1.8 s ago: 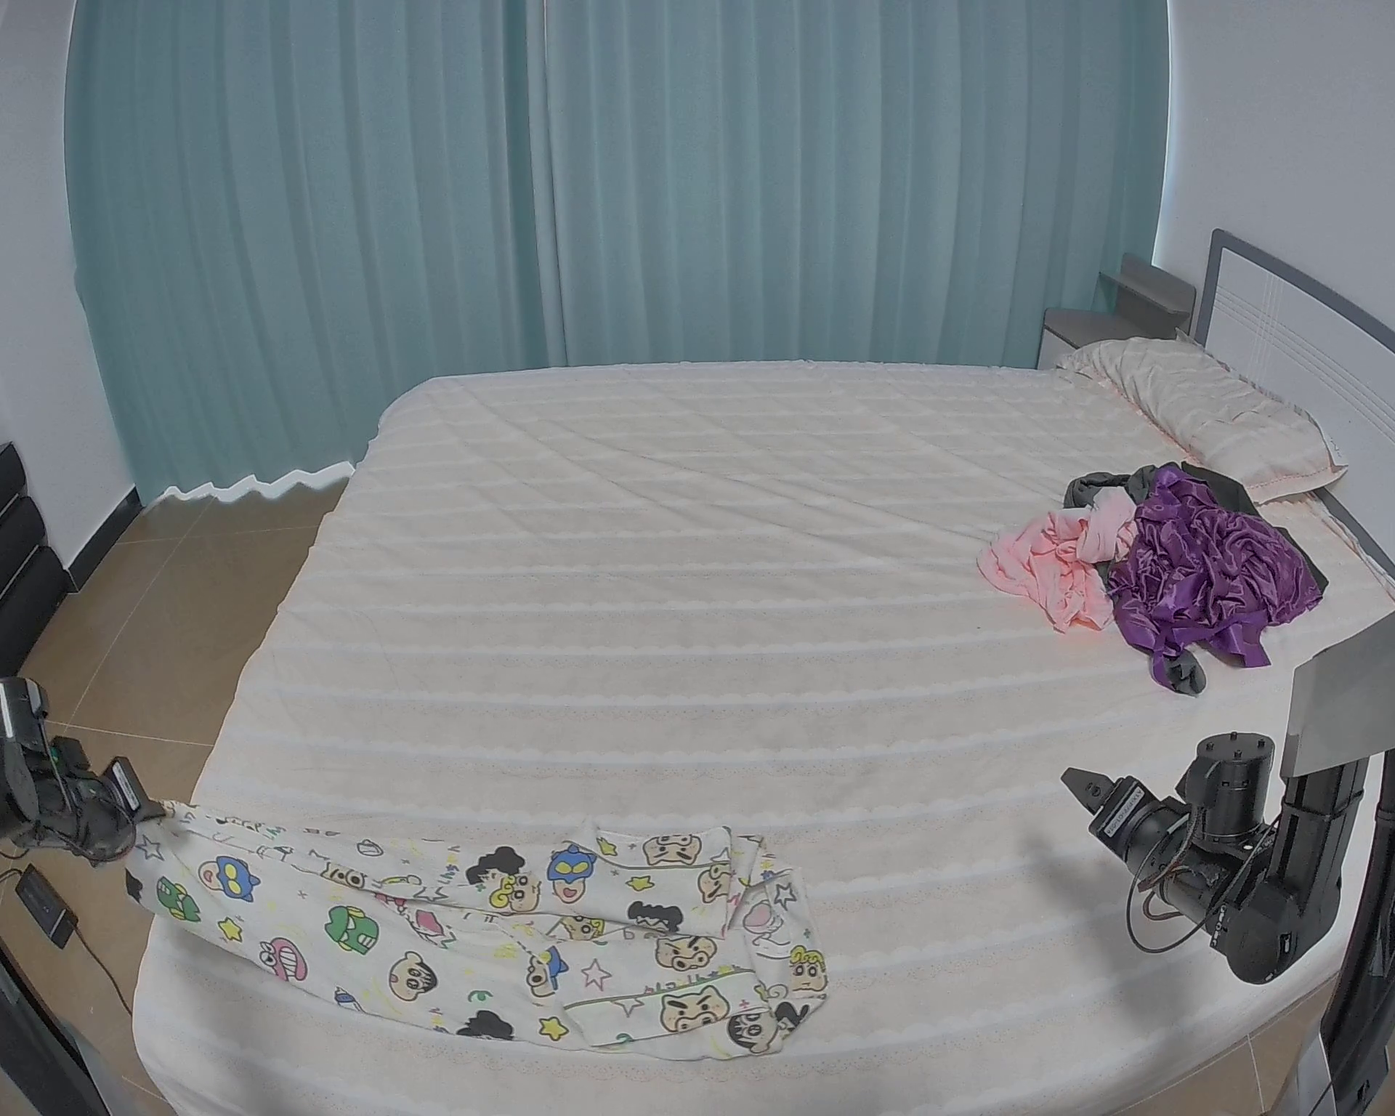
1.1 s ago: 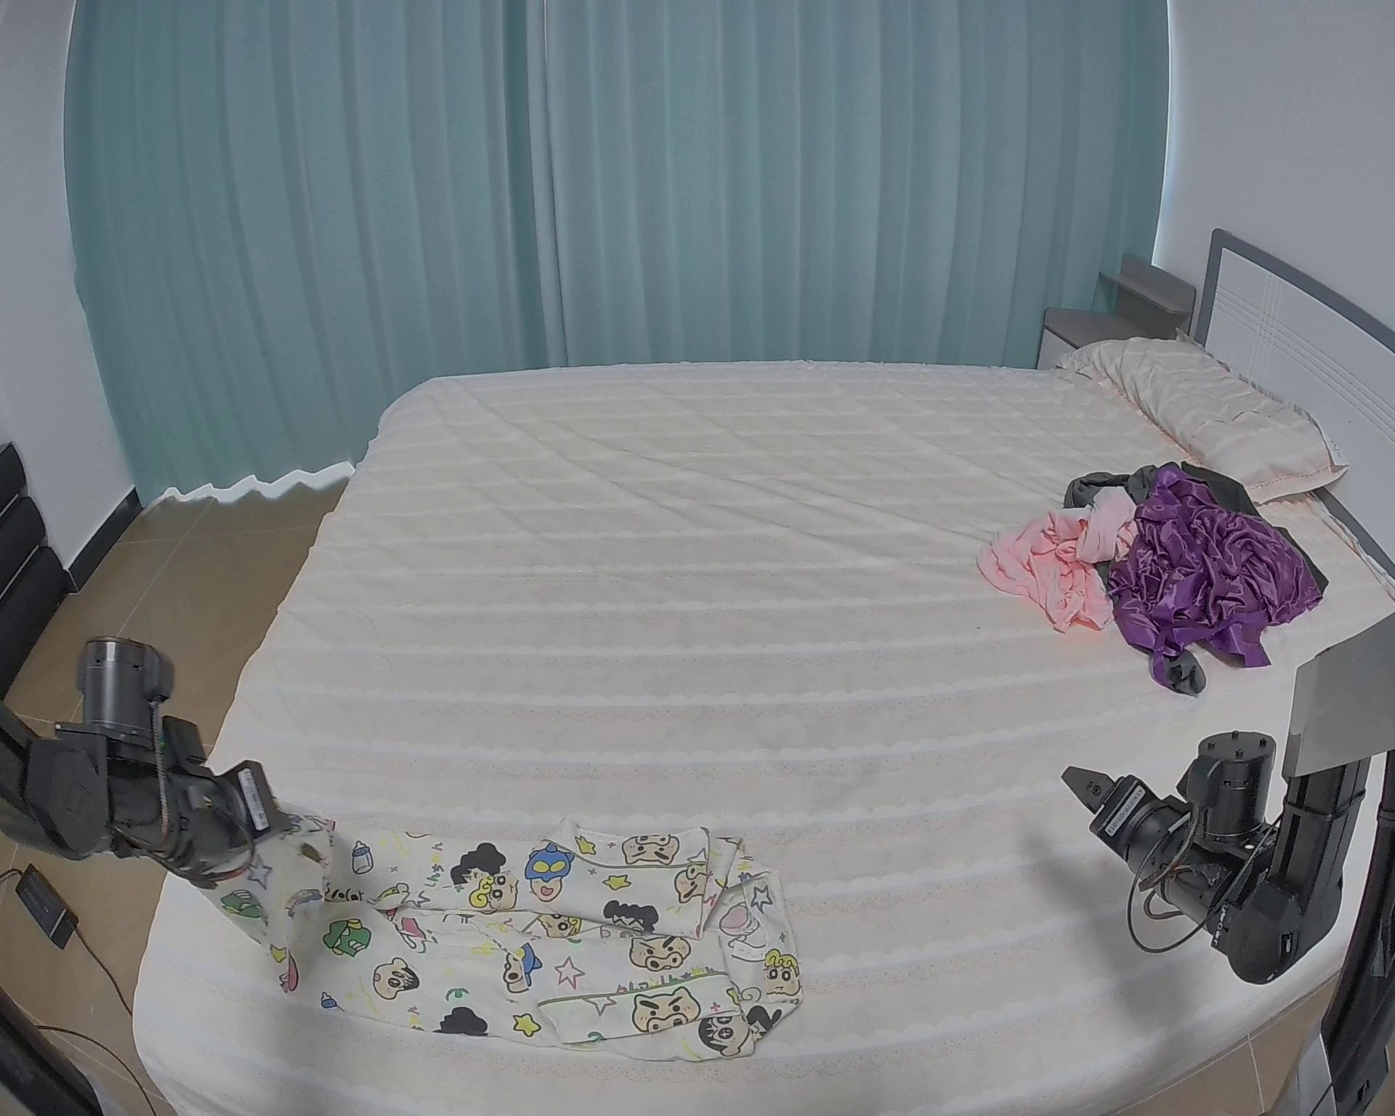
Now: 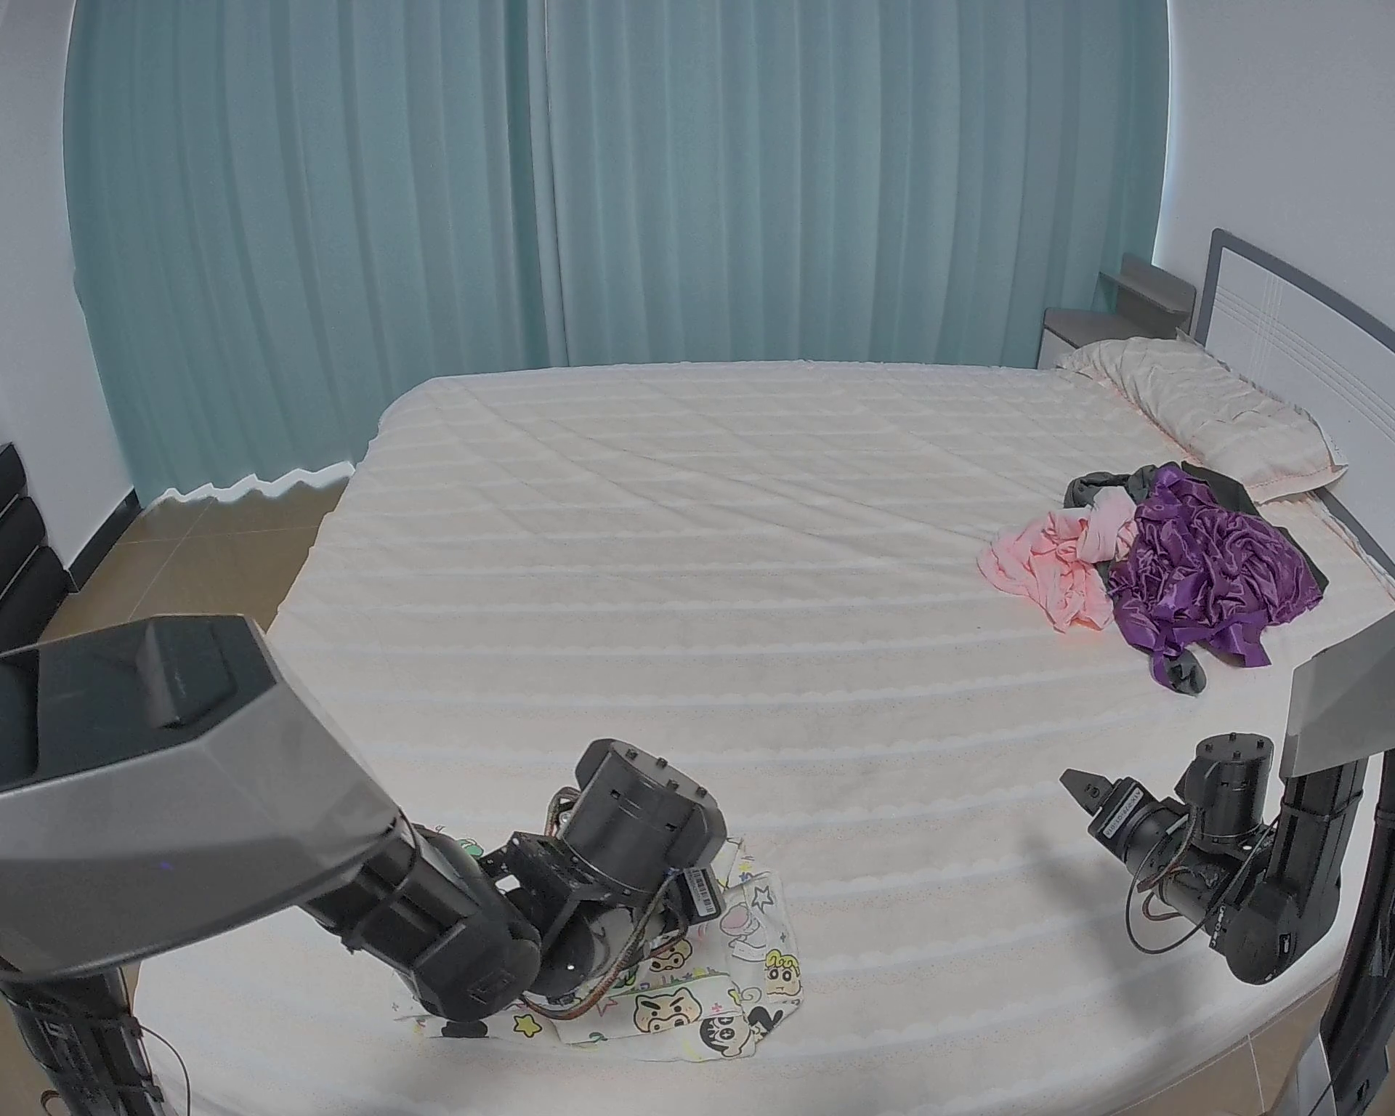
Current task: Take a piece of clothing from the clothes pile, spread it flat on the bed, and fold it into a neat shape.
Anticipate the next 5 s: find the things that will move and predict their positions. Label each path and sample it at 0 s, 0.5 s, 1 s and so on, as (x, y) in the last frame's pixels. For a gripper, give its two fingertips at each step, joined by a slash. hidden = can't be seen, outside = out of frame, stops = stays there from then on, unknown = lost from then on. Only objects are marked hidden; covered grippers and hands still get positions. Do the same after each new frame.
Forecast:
white cartoon-print garment: (599, 942) (603, 940) (604, 939) (604, 939) (607, 903) (629, 890) (656, 888) (687, 894) (700, 896) stops
robot's left gripper: (666, 879)/(673, 877) (642, 895)/(753, 851) (614, 848)/(728, 783) (502, 916)/(585, 831) (490, 952)/(563, 863) (495, 954)/(566, 864) (491, 954)/(559, 863) (503, 937)/(562, 847) (503, 955)/(565, 873) stops
robot's right gripper: (1068, 777)/(1125, 829) (1065, 782)/(1123, 834) (1060, 789)/(1119, 840) (1046, 801)/(1107, 849) (1027, 816)/(1092, 861) (1025, 816)/(1090, 861) (1002, 827)/(1070, 869) (862, 888)/(943, 903) (791, 941)/(878, 939) (772, 949)/(848, 941) (844, 949)/(849, 949)

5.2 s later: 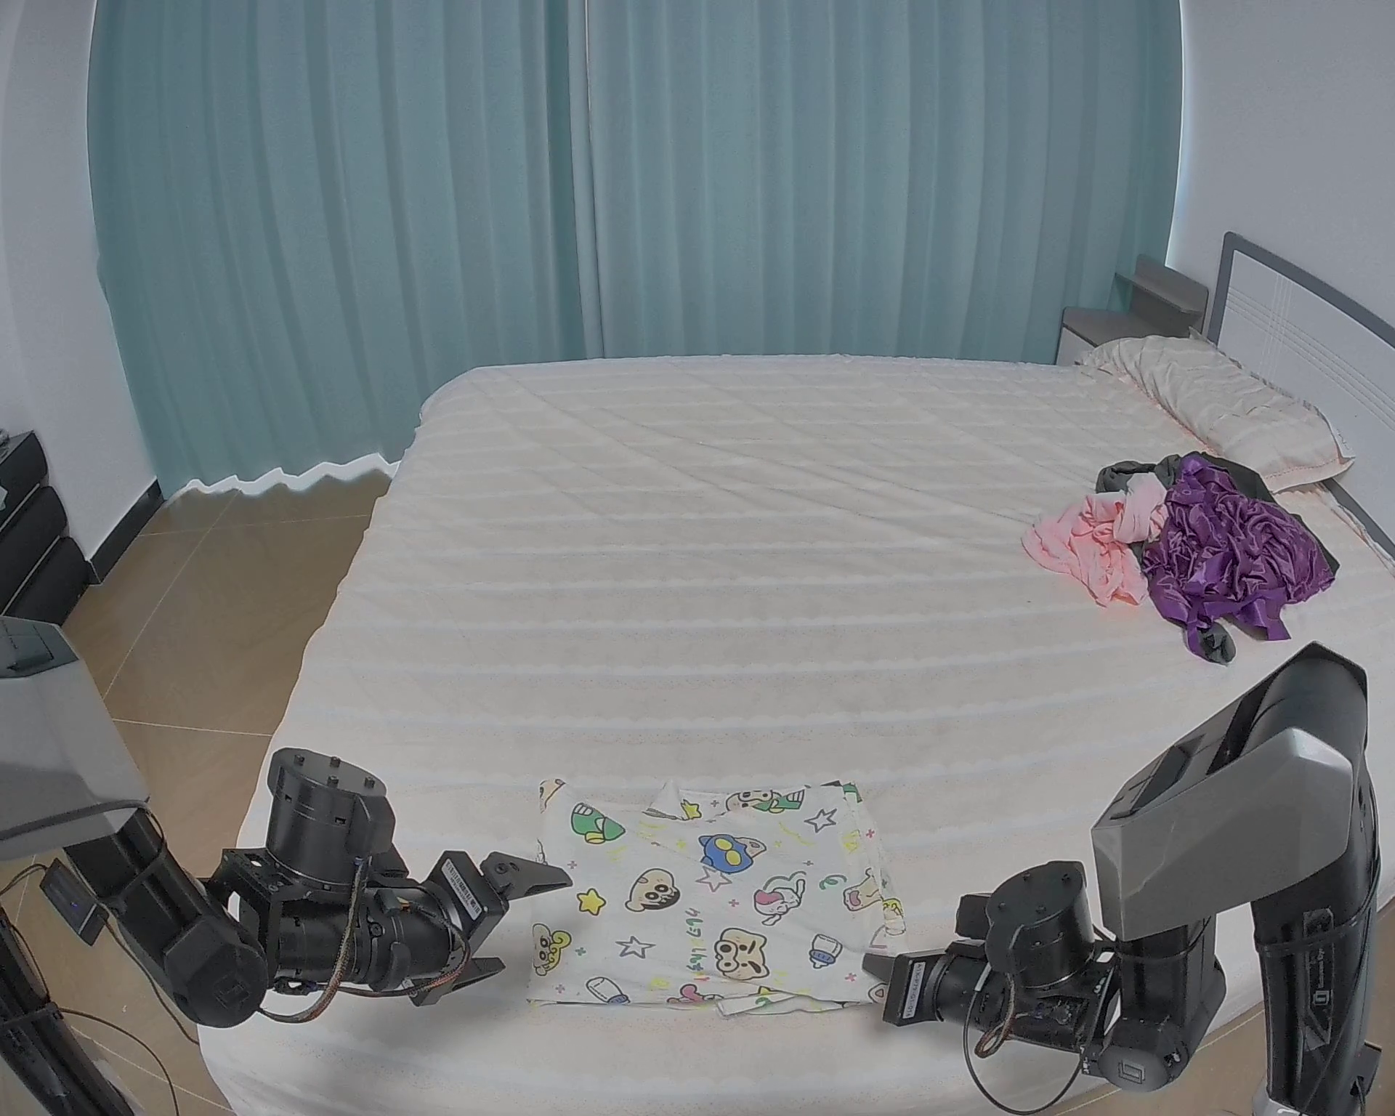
robot's left gripper: (502, 961)/(565, 881) (502, 962)/(566, 882) (502, 961)/(566, 882) (504, 963)/(569, 884) (504, 963)/(570, 885) (504, 964)/(569, 885) (504, 964)/(569, 885) (493, 920)/(562, 844) (500, 881)/(592, 847) (524, 893)/(616, 863) (544, 895)/(626, 870)
robot's right gripper: (869, 957)/(874, 956) (836, 956)/(911, 950) (830, 829)/(914, 840) (774, 795)/(857, 810) (791, 804)/(832, 811) (839, 788)/(843, 788) (833, 781)/(872, 791) (857, 820)/(938, 838) (822, 867)/(906, 877) (801, 873)/(889, 880) (795, 881)/(874, 886)

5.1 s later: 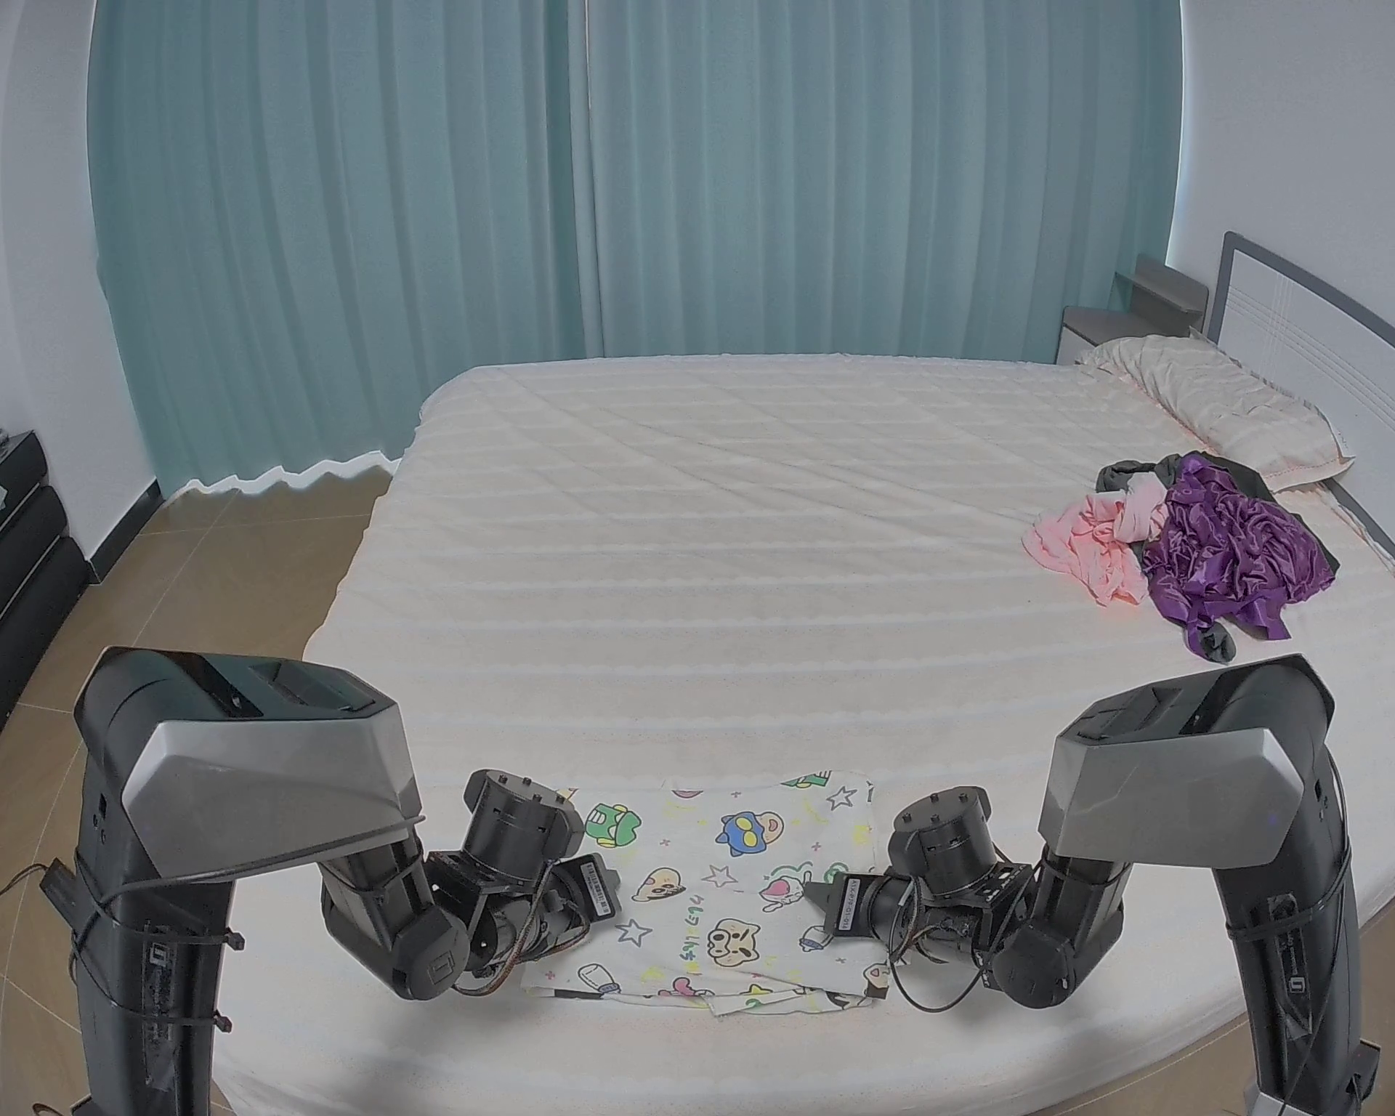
robot's left gripper: (564, 891)/(611, 877) (592, 888)/(600, 885) (606, 881)/(614, 878) (608, 874)/(615, 870) (612, 869)/(620, 865) (615, 867)/(623, 863) (614, 873)/(622, 870) (558, 909)/(635, 870) (508, 873)/(574, 805) (537, 871)/(599, 797) (542, 868)/(605, 797)
robot's right gripper: (813, 883)/(858, 886) (827, 877)/(832, 878) (828, 872)/(832, 873) (835, 862)/(840, 863) (846, 852)/(850, 853) (859, 848)/(863, 849) (864, 847)/(868, 848) (841, 849)/(911, 867) (872, 876)/(958, 888) (848, 925)/(938, 925) (831, 923)/(919, 921)

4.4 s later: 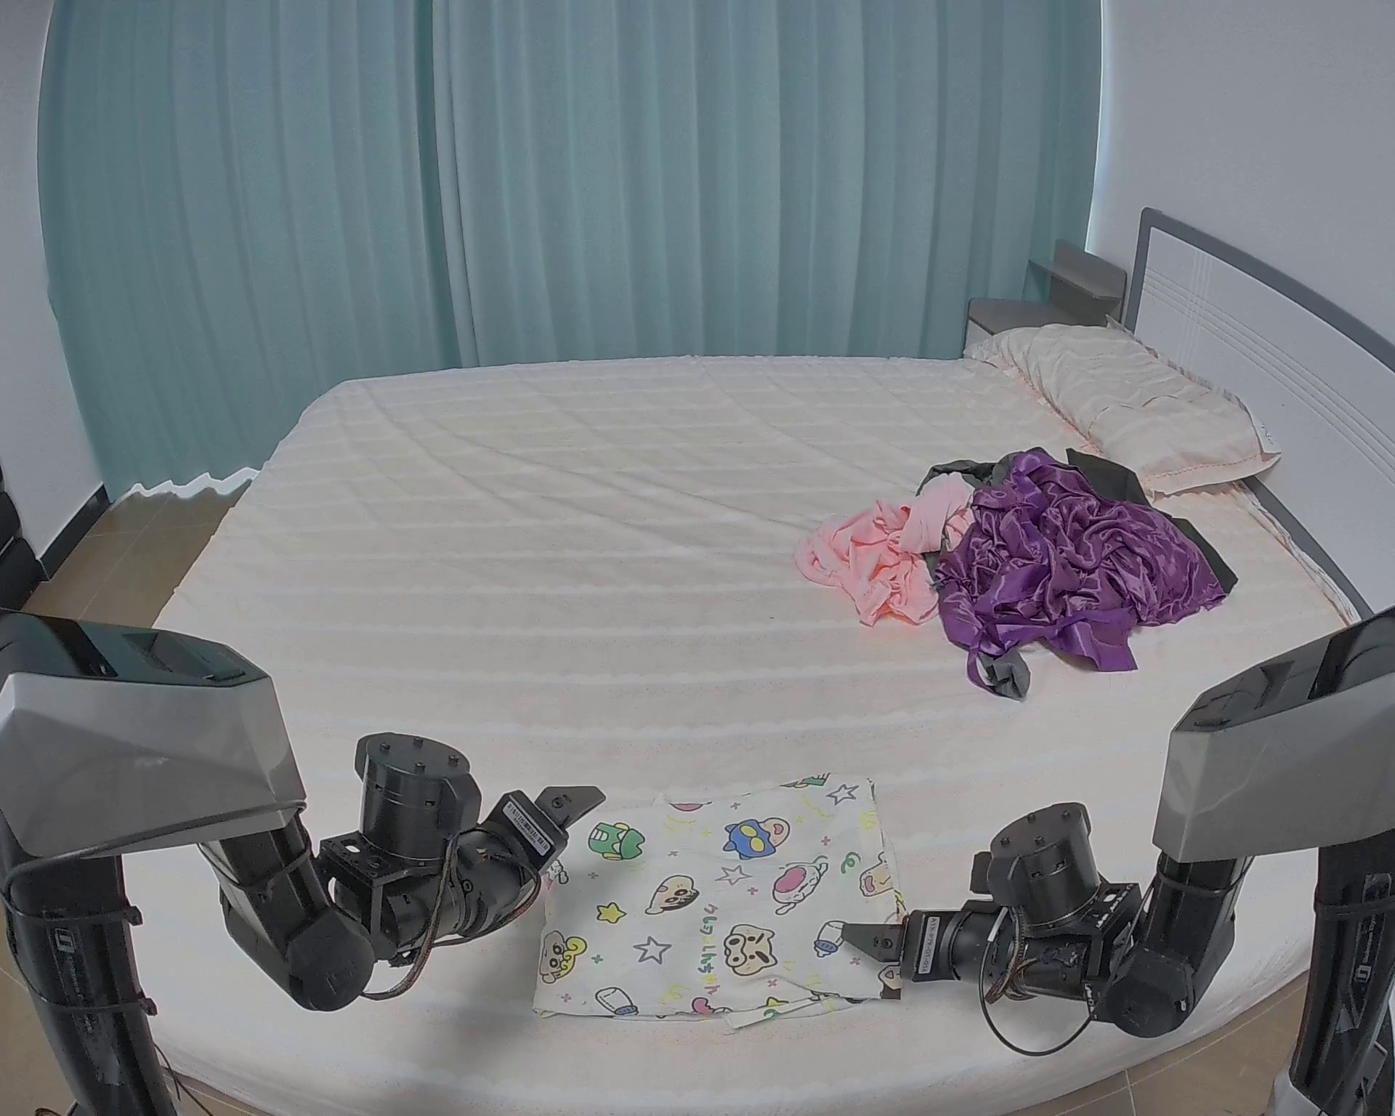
white cartoon-print garment: (726, 902) (725, 888) (724, 873) (726, 869) (729, 872) stops
robot's right gripper: (852, 924)/(941, 925) (835, 929)/(924, 927) (823, 928)/(911, 925) (873, 934)/(878, 933) (898, 957)/(903, 956) (858, 923)/(948, 916) (820, 761)/(906, 774) (810, 754)/(892, 771) (860, 754)/(864, 755) (887, 739)/(890, 740) (897, 734)/(901, 735)

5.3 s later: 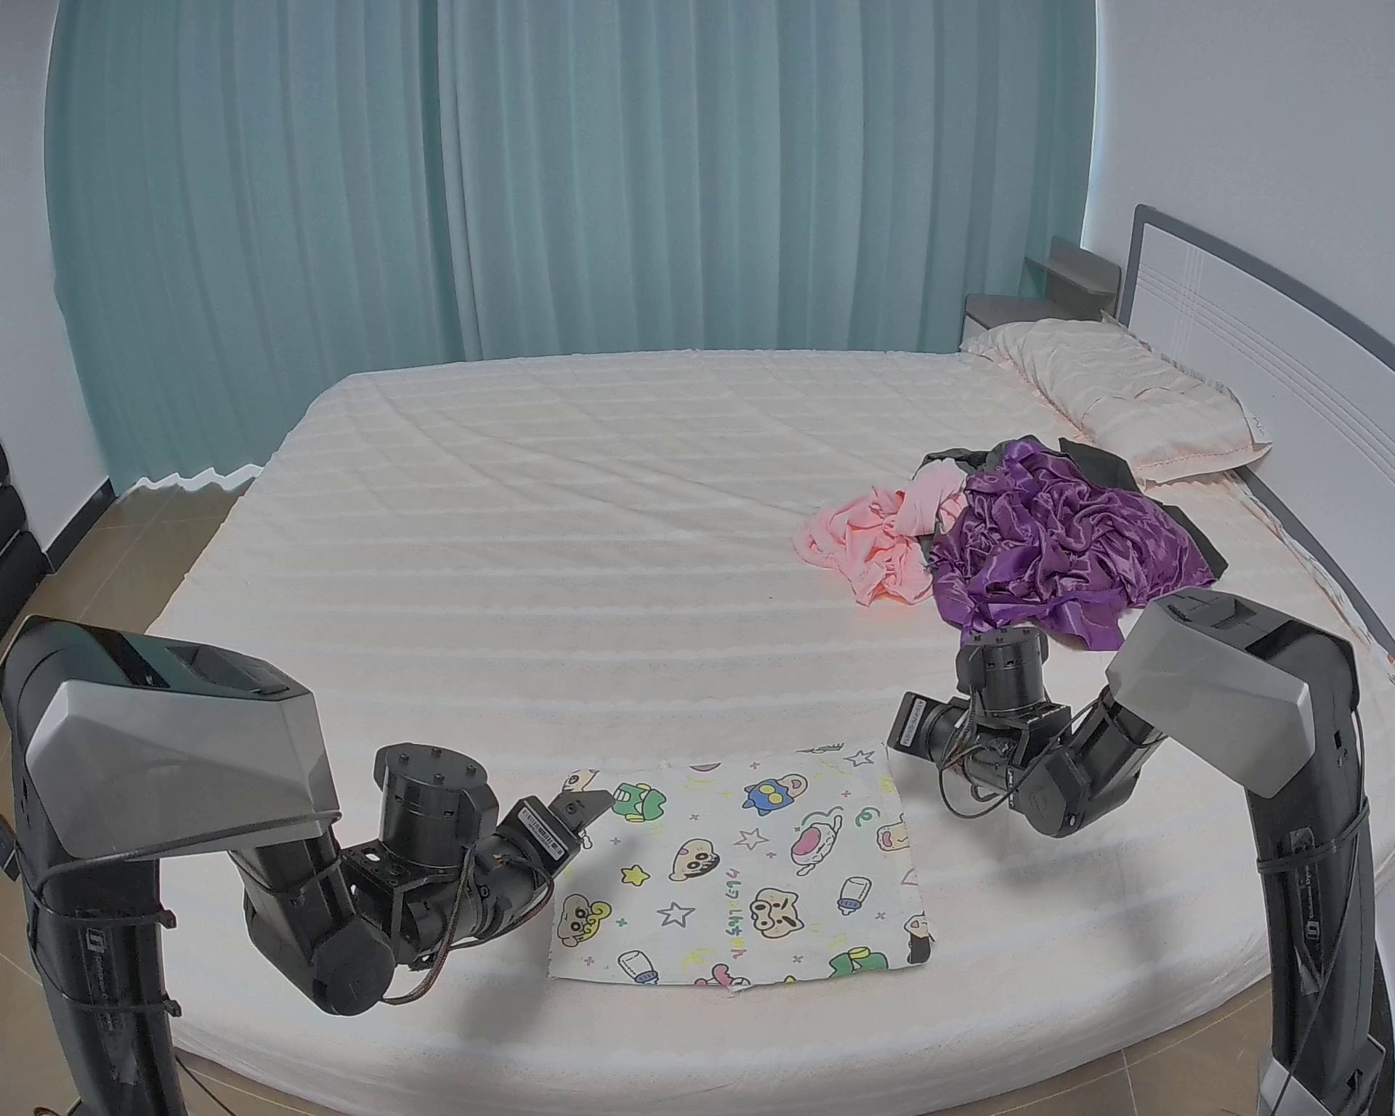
robot's left gripper: (545, 870)/(608, 800) (545, 870)/(608, 800) (545, 869)/(608, 800) (544, 870)/(607, 800) (529, 850)/(589, 778) (443, 763)/(518, 701) (223, 656)/(317, 609) (41, 753)/(124, 743) outside/(50, 869) (5, 915)/(85, 919) (13, 915)/(100, 931)
robot's right gripper: (904, 717)/(907, 718) (816, 783)/(820, 784) (870, 789)/(873, 791) (974, 746)/(977, 748) (1065, 737)/(1139, 772) (1211, 772)/(1281, 788) (1313, 862)/(1375, 849) (1332, 908)/outside (1328, 923)/outside (1313, 937)/(1391, 891) (1330, 922)/outside

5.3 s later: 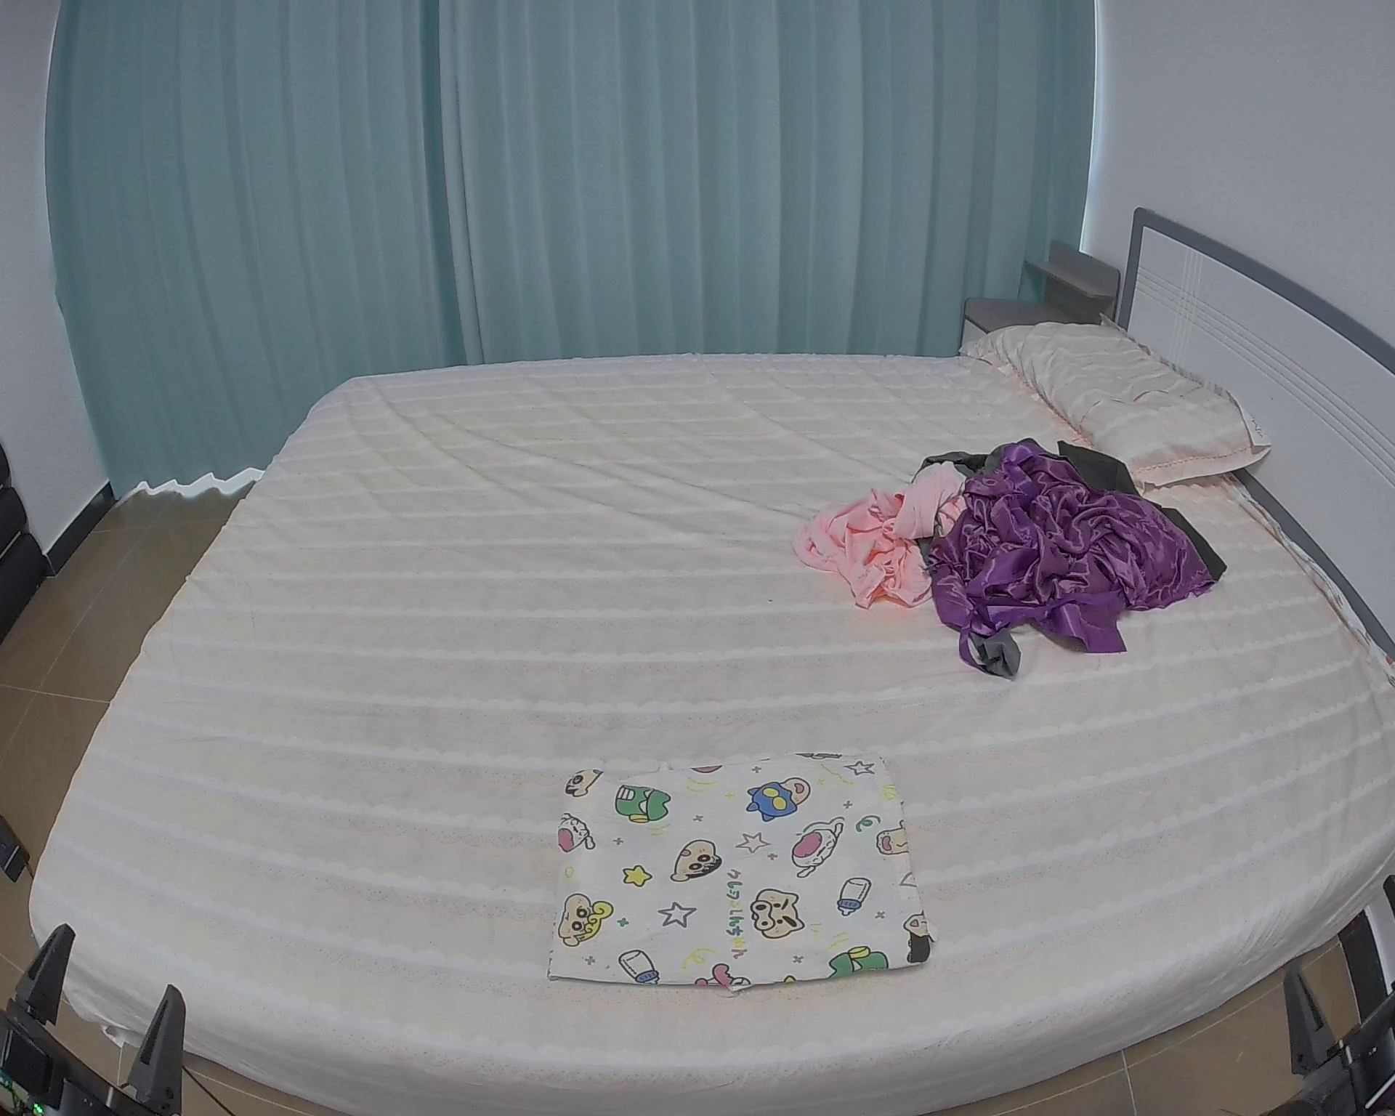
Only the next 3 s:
robot's right gripper: (1297, 957)/(1388, 880) (1348, 905)/outside (1307, 944)/(1383, 886) (1330, 920)/outside (1298, 955)/(1376, 894) (1309, 941)/(1383, 889) (1309, 942)/(1383, 889)

